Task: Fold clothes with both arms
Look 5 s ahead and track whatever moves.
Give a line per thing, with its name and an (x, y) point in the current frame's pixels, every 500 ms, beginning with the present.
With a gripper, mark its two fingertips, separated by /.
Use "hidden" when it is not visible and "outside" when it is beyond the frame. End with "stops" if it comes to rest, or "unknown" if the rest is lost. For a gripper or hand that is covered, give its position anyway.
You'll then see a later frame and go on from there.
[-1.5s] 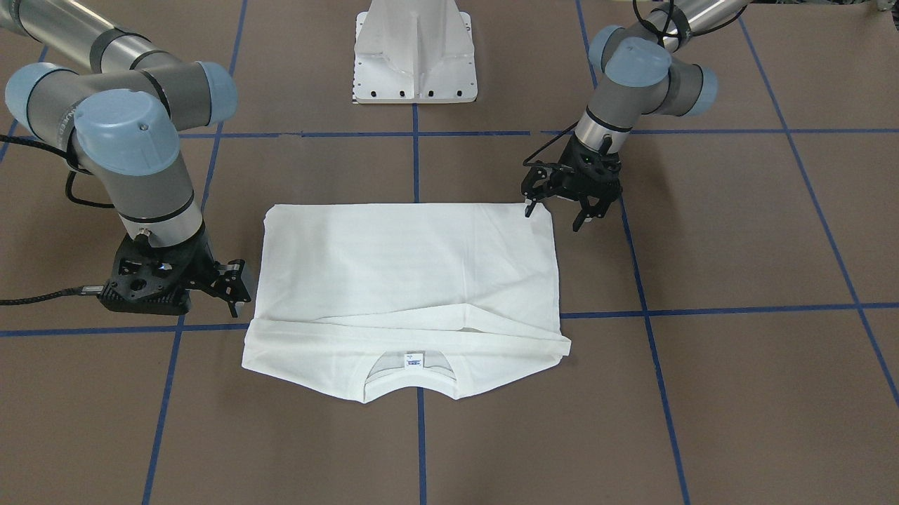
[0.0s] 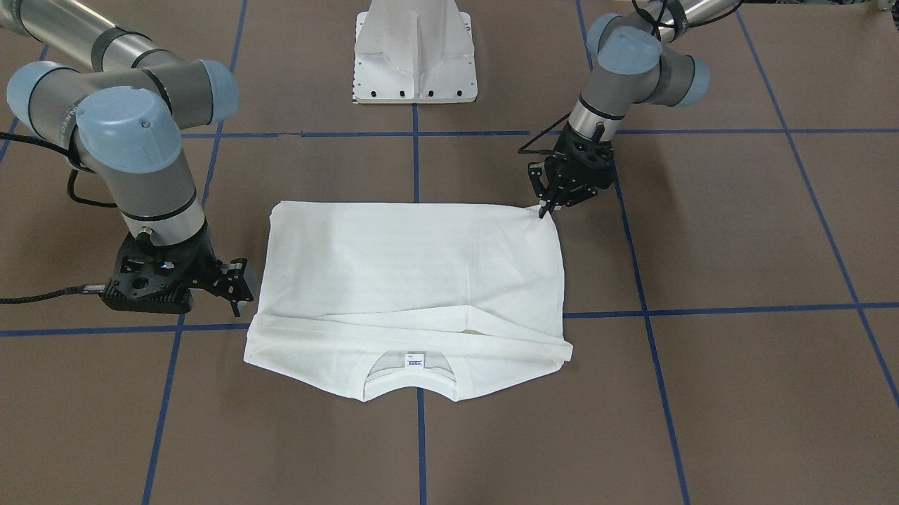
white T-shirt: (410, 295) (446, 322) (482, 349) (508, 369) (508, 369) (508, 369) (508, 369) (508, 369) (506, 368) (449, 343) (415, 299)
robot's left gripper: (559, 228)/(557, 228) (649, 342)/(647, 341) (657, 453)/(654, 452) (678, 430)/(632, 414) (676, 405)/(617, 385) (668, 398)/(610, 380) (672, 394)/(616, 376) (675, 395)/(618, 377) (674, 395)/(617, 377) (667, 390)/(612, 372) (668, 386)/(612, 368)
robot's right gripper: (236, 313)/(172, 309) (246, 308)/(183, 304) (272, 297)/(211, 292) (353, 283)/(305, 263) (389, 297)/(353, 273) (402, 295)/(373, 276) (400, 293)/(375, 276) (402, 286)/(381, 273) (391, 276)/(390, 276) (337, 247)/(336, 247) (335, 177)/(333, 177)

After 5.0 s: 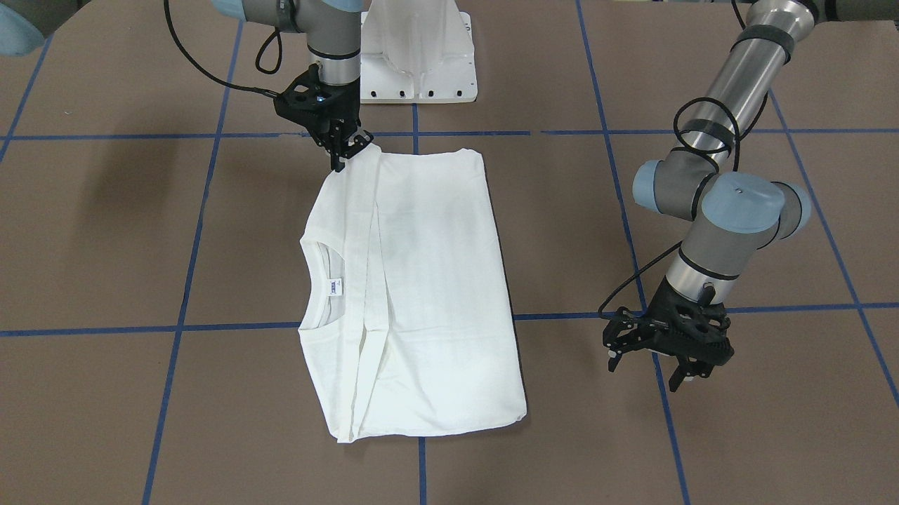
robot's left gripper: (668, 386)/(612, 368) (669, 385)/(614, 366) (666, 383)/(611, 364) (667, 381)/(611, 362) (669, 379)/(615, 361) (670, 379)/(615, 360) (669, 379)/(614, 360) (666, 378)/(611, 359) (655, 369)/(600, 349) (654, 365)/(600, 344) (657, 361)/(603, 341)
robot's right gripper: (336, 174)/(335, 174) (347, 175)/(326, 168) (368, 237)/(321, 217) (406, 304)/(360, 279) (397, 316)/(352, 291) (378, 303)/(332, 282) (329, 297)/(279, 283) (263, 304)/(206, 295) (285, 265)/(224, 255) (358, 218)/(309, 200) (373, 204)/(328, 185)

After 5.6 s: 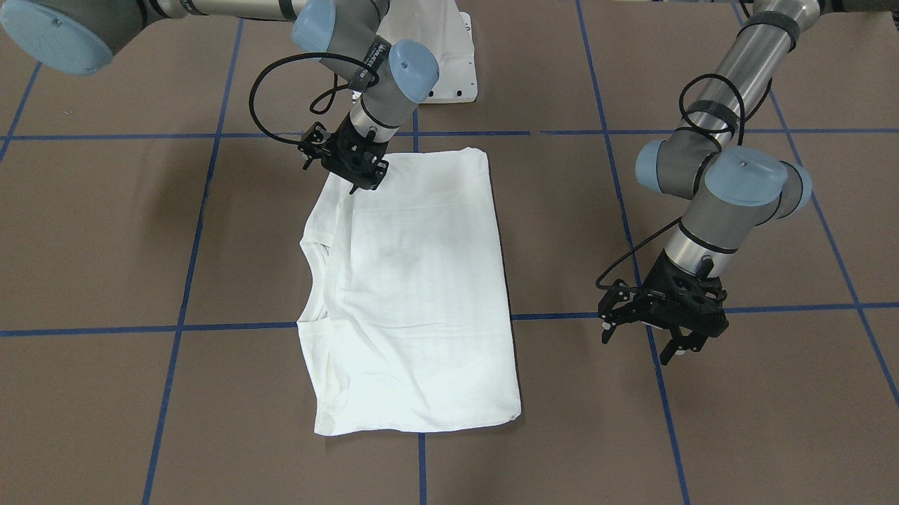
robot's left gripper: (659, 360)/(605, 340) (659, 360)/(605, 340) (639, 345)/(587, 322) (579, 259)/(535, 236) (540, 184)/(499, 166) (504, 164)/(463, 152) (493, 162)/(461, 154) (493, 166)/(462, 160) (487, 163)/(461, 158) (472, 159)/(470, 159) (469, 156)/(468, 156)
robot's right gripper: (351, 192)/(309, 170) (314, 186)/(271, 166) (303, 167)/(251, 153) (312, 154)/(260, 147) (310, 151)/(263, 147) (308, 146)/(265, 144) (309, 146)/(266, 145) (309, 146)/(266, 145) (308, 147)/(265, 145) (308, 147)/(265, 146) (311, 148)/(276, 139)

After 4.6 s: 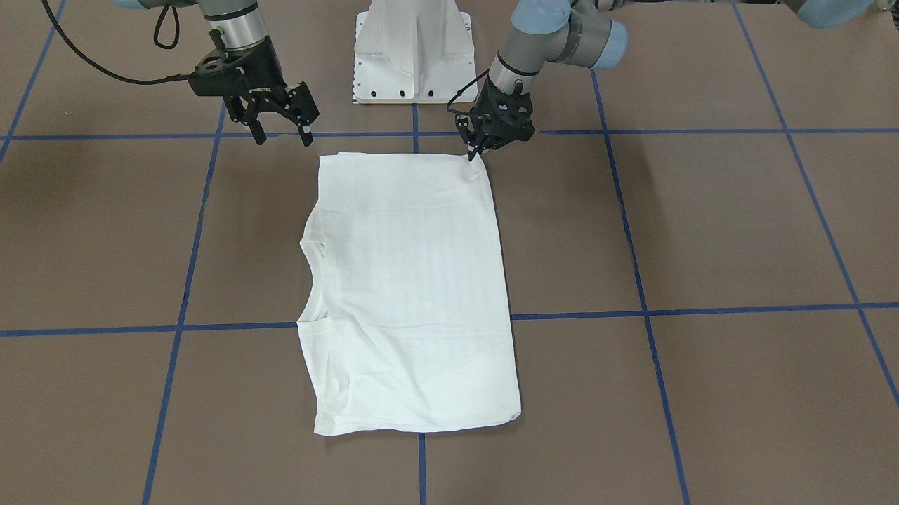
white T-shirt: (409, 295) (409, 295) (409, 295) (409, 295) (409, 295) (409, 295) (409, 295) (408, 294) (408, 294) (407, 293) (404, 252)
robot's left gripper: (472, 159)/(470, 159) (469, 156)/(467, 155) (468, 154)/(466, 153) (469, 153)/(467, 153) (469, 154)/(467, 154) (469, 155)/(467, 155) (469, 155)/(467, 155) (469, 155)/(468, 155) (470, 155)/(468, 155) (469, 154)/(468, 154) (466, 135)/(464, 135)
robot's right gripper: (308, 147)/(265, 145) (319, 150)/(287, 138) (353, 159)/(326, 142) (352, 163)/(327, 147) (348, 170)/(323, 153) (349, 175)/(325, 158) (356, 177)/(331, 160) (357, 175)/(333, 158) (354, 173)/(338, 162) (352, 167)/(350, 166) (352, 145)/(349, 144)

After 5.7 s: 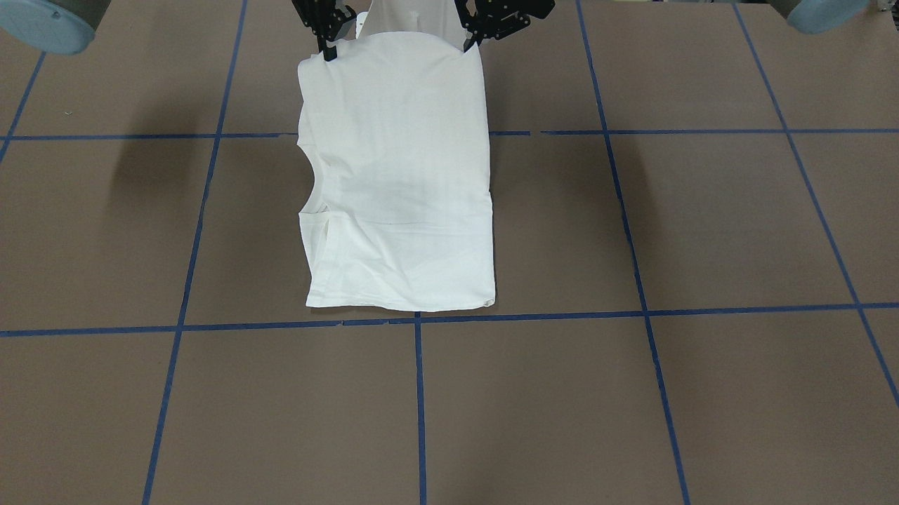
white T-shirt: (398, 175) (398, 192) (398, 212) (399, 232) (400, 252) (400, 258) stops
robot's left gripper: (470, 52)/(468, 51) (467, 93)/(466, 93) (478, 185)/(476, 185) (480, 260)/(478, 260) (480, 285)/(473, 284) (536, 289)/(492, 276) (555, 287)/(502, 271) (558, 286)/(504, 269) stops
robot's right gripper: (330, 59)/(328, 58) (326, 106)/(324, 104) (329, 181)/(327, 179) (335, 250)/(333, 248) (344, 273)/(340, 270) (386, 269)/(352, 248) (399, 284)/(358, 259) (378, 335)/(339, 304) (379, 322)/(350, 297) (372, 315)/(346, 293) (341, 310)/(340, 309)

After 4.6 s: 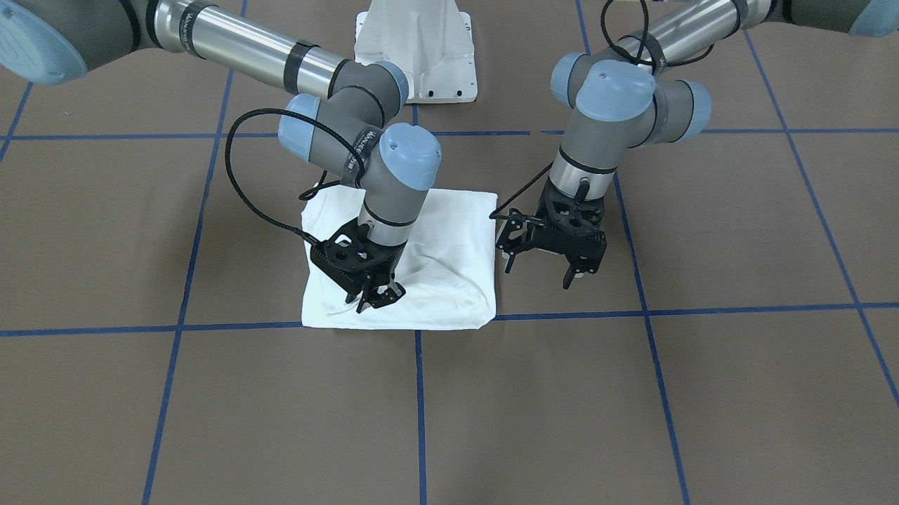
robot's left gripper: (563, 285)/(510, 270) (561, 284)/(509, 270) (559, 282)/(506, 267) (558, 281)/(505, 266) (562, 280)/(509, 266) (562, 278)/(510, 264) (562, 277)/(510, 263) (563, 271)/(511, 255) (597, 226)/(545, 207) (738, 200)/(679, 176) (859, 185)/(798, 167)
robot's right gripper: (365, 313)/(348, 299) (336, 309)/(336, 309) (331, 312)/(326, 308) (378, 302)/(342, 277) (423, 262)/(378, 240) (411, 295)/(366, 273) (362, 357)/(316, 332) (335, 364)/(283, 341) (210, 310)/(142, 299) (1, 246)/outside outside

